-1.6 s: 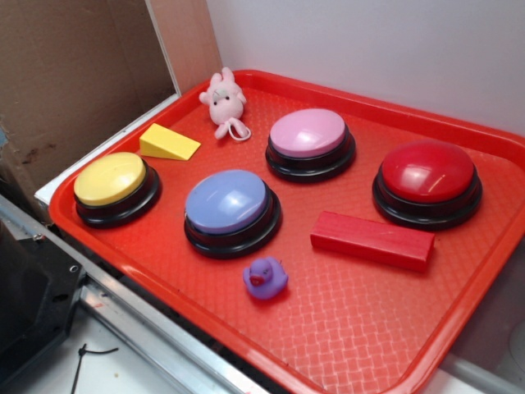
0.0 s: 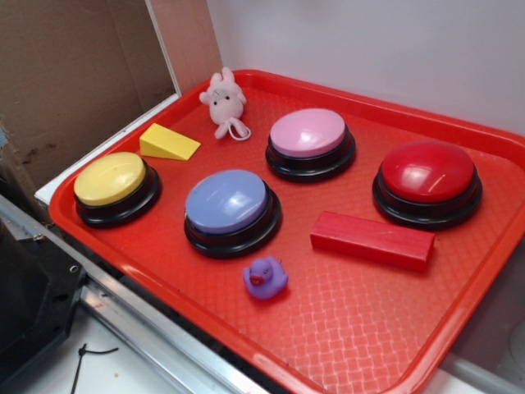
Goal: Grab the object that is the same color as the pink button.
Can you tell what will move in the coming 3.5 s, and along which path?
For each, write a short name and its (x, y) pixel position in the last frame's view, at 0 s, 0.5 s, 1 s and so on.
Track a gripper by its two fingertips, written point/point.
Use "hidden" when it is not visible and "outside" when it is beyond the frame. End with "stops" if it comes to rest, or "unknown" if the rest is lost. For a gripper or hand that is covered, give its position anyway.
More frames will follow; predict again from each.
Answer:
pink plush bunny: (225, 103) (225, 103) (225, 103) (224, 104) (221, 104) (214, 101) (190, 80) (136, 28)
black robot gripper: outside (170, 31)/(212, 44) (157, 73)/(208, 85) (188, 83)/(233, 95) (196, 98)/(232, 109) (196, 108)/(225, 117) (164, 92)/(187, 103) (113, 31)/(135, 43)

